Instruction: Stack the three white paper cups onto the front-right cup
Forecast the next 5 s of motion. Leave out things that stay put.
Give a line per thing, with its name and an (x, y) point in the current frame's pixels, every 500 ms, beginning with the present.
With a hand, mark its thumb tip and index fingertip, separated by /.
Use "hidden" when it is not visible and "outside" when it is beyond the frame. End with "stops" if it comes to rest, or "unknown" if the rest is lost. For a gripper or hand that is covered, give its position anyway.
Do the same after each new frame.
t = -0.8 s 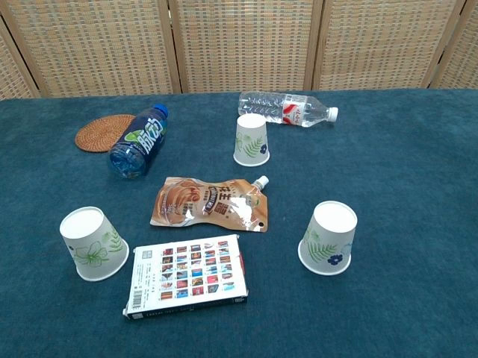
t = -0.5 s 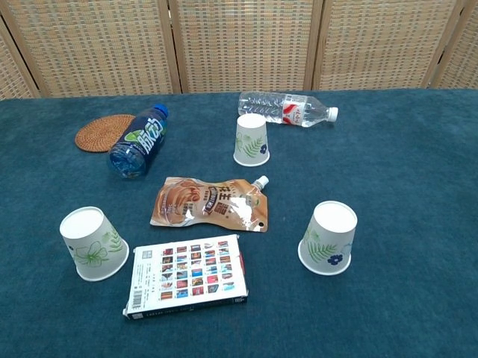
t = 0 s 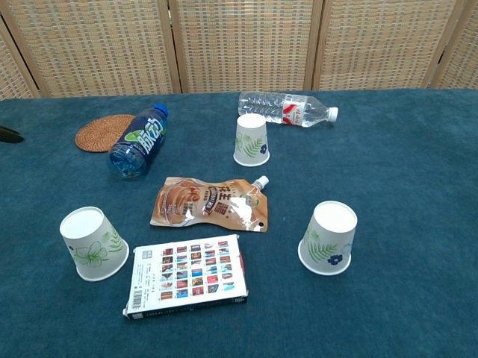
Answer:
white floral paper cup: (95, 244) (95, 244) (99, 237) (191, 179) (304, 168) (322, 191) (335, 214) (329, 235) stops
left robot hand: (0, 216)/(23, 139) (46, 237)/(75, 186) (79, 243)/(108, 210) (172, 182)/(201, 147) (288, 167)/(319, 132) (311, 191)/(348, 155) (316, 195)/(361, 149) (218, 129)/(270, 43) (8, 121)/(23, 30) outside outside
right robot hand: outside outside outside outside outside outside outside outside outside (414, 128)/(356, 62) (252, 128)/(210, 76)

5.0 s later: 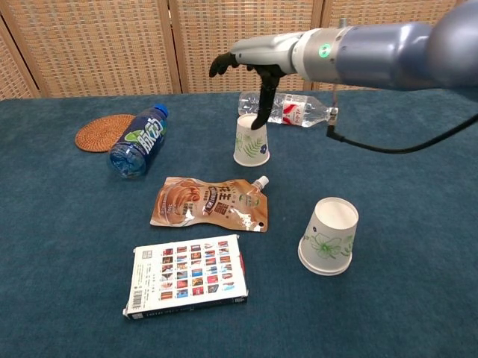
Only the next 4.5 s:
white floral paper cup: (252, 140) (253, 140) (251, 137) (236, 117) (311, 92) (355, 146) (371, 183) (349, 192) (334, 207) (331, 229)
right robot hand: (252, 128)/(210, 76) (253, 134)/(229, 100) (251, 136)/(242, 115) (240, 116)/(229, 92) (325, 89)/(304, 58) (372, 144)/(344, 114) (390, 184)/(358, 153) (367, 194)/(335, 162) (365, 199)/(308, 148) (382, 205)/(289, 125)

